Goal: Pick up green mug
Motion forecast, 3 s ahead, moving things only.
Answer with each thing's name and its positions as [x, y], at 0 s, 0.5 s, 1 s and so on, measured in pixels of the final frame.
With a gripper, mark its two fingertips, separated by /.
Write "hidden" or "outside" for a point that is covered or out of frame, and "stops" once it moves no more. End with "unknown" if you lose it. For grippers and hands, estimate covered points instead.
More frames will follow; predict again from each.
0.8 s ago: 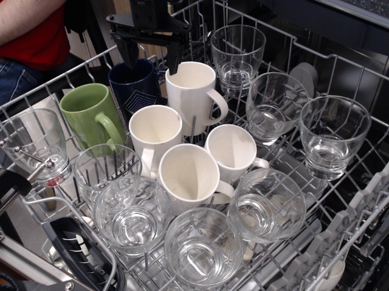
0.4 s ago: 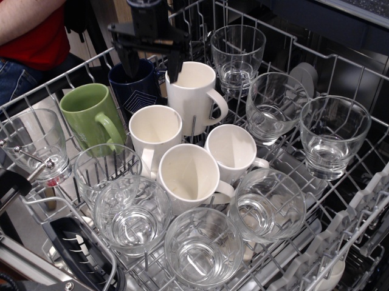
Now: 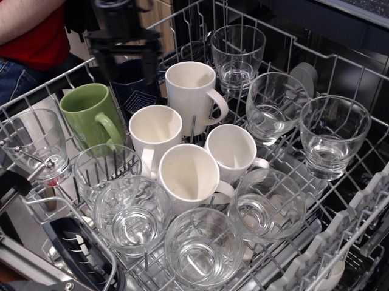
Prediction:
black robot gripper: [112, 80]/[151, 84] [101, 87]/[137, 90] [96, 84]/[129, 91] [85, 96]/[115, 103] [88, 113]/[116, 120] [104, 120]/[116, 125] [109, 124]/[117, 128]

